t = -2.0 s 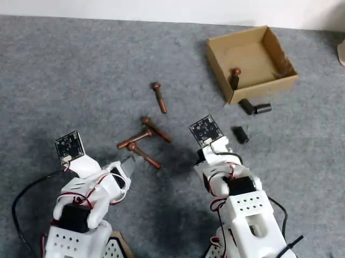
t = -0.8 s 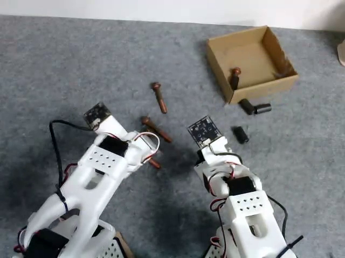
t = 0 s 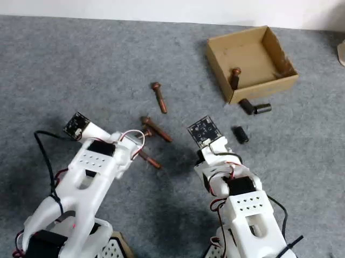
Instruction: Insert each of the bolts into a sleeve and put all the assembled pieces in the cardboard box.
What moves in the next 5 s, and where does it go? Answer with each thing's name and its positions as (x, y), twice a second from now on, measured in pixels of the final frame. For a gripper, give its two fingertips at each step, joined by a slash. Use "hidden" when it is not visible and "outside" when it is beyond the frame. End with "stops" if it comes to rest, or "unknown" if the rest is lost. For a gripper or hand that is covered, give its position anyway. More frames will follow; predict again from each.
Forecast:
copper bolt: (144, 155) (144, 155) (144, 155) (144, 155) (140, 160) (130, 169) (139, 164) (149, 145) (157, 123) (162, 108) (176, 124)
left gripper: (130, 151)/(136, 145) (129, 151)/(136, 145) (129, 151)/(136, 145) (133, 153)/(140, 148) (129, 157)/(134, 153) (120, 165)/(125, 161) (131, 157)/(137, 154) (141, 136)/(147, 133) (149, 114)/(155, 111) (156, 101)/(163, 98) (171, 115)/(179, 113)
right gripper: (200, 145)/(211, 140) (200, 145)/(211, 140) (200, 145)/(211, 140) (200, 145)/(211, 140) (200, 145)/(211, 140) (200, 147)/(211, 142) (199, 148)/(210, 142) (190, 145)/(201, 138) (181, 141)/(192, 134) (180, 144)/(191, 137) (180, 144)/(191, 137)

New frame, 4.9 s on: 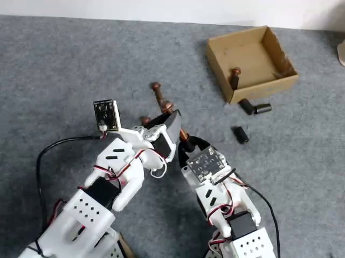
copper bolt: (175, 121) (180, 134) (186, 144) (191, 150) (197, 151) (206, 145) (216, 135) (227, 126) (234, 76) (242, 70) hidden
black sleeve: (187, 142) (187, 144) (187, 146) (190, 147) (195, 147) (204, 142) (215, 133) (226, 124) hidden hidden hidden
left gripper: (170, 113)/(178, 110) (175, 125)/(183, 123) (179, 135)/(188, 133) (179, 138)/(197, 143) (162, 136)/(190, 142) (138, 134)/(164, 132) (134, 135)/(159, 133) (129, 137)/(155, 134) (122, 135)/(155, 131) stops
right gripper: (180, 144)/(191, 137) (180, 146)/(192, 138) (181, 146)/(193, 139) (182, 145)/(194, 138) (186, 143)/(198, 137) (195, 138)/(207, 132) (206, 129)/(218, 124) (217, 120)/(230, 116) (227, 72)/(239, 68) (235, 67)/(247, 64) (239, 73)/(254, 70)

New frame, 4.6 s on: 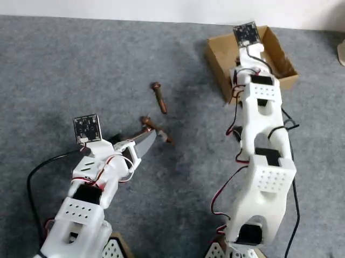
copper bolt: (243, 71) hidden hidden hidden hidden hidden hidden hidden hidden (258, 76) (258, 76)
left gripper: (120, 135)/(156, 130) (120, 135)/(156, 130) (120, 135)/(156, 130) (120, 135)/(156, 130) (120, 135)/(156, 130) (120, 135)/(156, 130) (119, 136)/(155, 132) (116, 145)/(154, 145) (113, 148)/(150, 158) (115, 147)/(145, 167) (120, 136)/(143, 160)
right gripper: (237, 68)/(249, 65) (240, 75)/(255, 71) (244, 82)/(261, 76) (245, 91)/(263, 84) (242, 102)/(260, 96) (240, 112)/(257, 104) (241, 113)/(254, 106) (240, 111)/(252, 106) (235, 112)/(247, 107) (230, 128)/(242, 122) (232, 149)/(244, 143)

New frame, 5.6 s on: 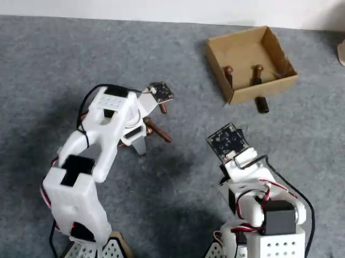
copper bolt: (135, 138) (135, 138) (134, 136) (135, 131) (146, 121) (157, 112) (168, 103) (185, 132) (185, 126) (184, 127) (194, 141)
copper bolt: (156, 129) (156, 129) (156, 128) (155, 123) hidden hidden hidden (154, 121) stops
black sleeve: hidden hidden hidden hidden hidden hidden (207, 146) (206, 144) (198, 152) (195, 153) (198, 153)
left gripper: (127, 131)/(143, 154) (135, 130)/(145, 142) (137, 130)/(141, 137) (139, 124)/(143, 129) (146, 113)/(151, 115) (153, 102)/(159, 101) (160, 92)/(167, 88) (176, 119)/(184, 114) (176, 114)/(185, 110) (177, 114)/(185, 111) (185, 129)/(194, 126)
right gripper: (225, 166)/(237, 159) (226, 182)/(238, 174) (227, 189)/(239, 181) (226, 192)/(238, 184) (217, 178)/(229, 171) (209, 164)/(221, 157) (200, 150)/(213, 144) (199, 149)/(212, 142) (191, 157)/(204, 150) stops

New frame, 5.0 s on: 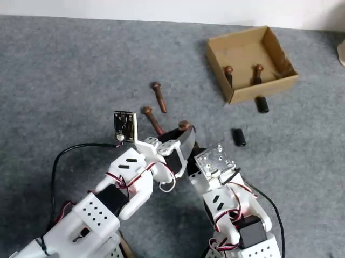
copper bolt: (194, 141) (207, 150) (216, 152) (223, 142) (231, 117) (236, 95) (238, 79) (239, 67) (237, 76) stops
black sleeve: (198, 153) (208, 151) (214, 149) (218, 149) hidden hidden hidden (238, 64) (237, 73) stops
left gripper: (185, 129)/(194, 126) (190, 137)/(213, 150) (169, 140)/(207, 155) (138, 141)/(180, 139) (129, 145)/(176, 148) (123, 148)/(174, 154) stops
right gripper: (190, 156)/(203, 149) (199, 153)/(212, 145) (205, 150)/(219, 144) (213, 141)/(227, 135) (223, 117)/(236, 113) (229, 96)/(242, 92) (231, 77)/(244, 74) (233, 63)/(248, 62) (235, 67)/(257, 67) (241, 68)/(263, 68) (258, 81)/(279, 84)

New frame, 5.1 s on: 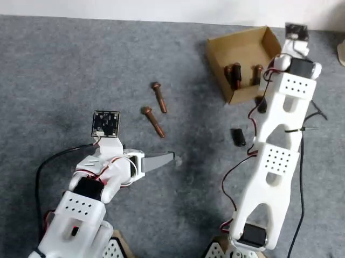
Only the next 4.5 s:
copper bolt: (154, 121) (154, 121) (154, 121) (154, 121) (154, 121) (154, 121) (154, 121) (154, 121) (161, 119) (161, 119)
left gripper: (123, 147)/(174, 155) (123, 147)/(174, 155) (123, 147)/(174, 155) (123, 144)/(172, 142) (123, 142)/(170, 128) (122, 139)/(168, 114) (126, 133)/(163, 110) (129, 130)/(153, 116) (151, 116)/(161, 111) (154, 114)/(162, 110)
right gripper: (261, 84)/(282, 87) (255, 105)/(274, 106) (256, 106)/(269, 104) (261, 104)/(274, 103) (266, 102)/(279, 102) (271, 99)/(284, 101) (287, 94)/(302, 95) (284, 115)/(299, 114) (279, 121)/(294, 119) (279, 119)/(294, 117)

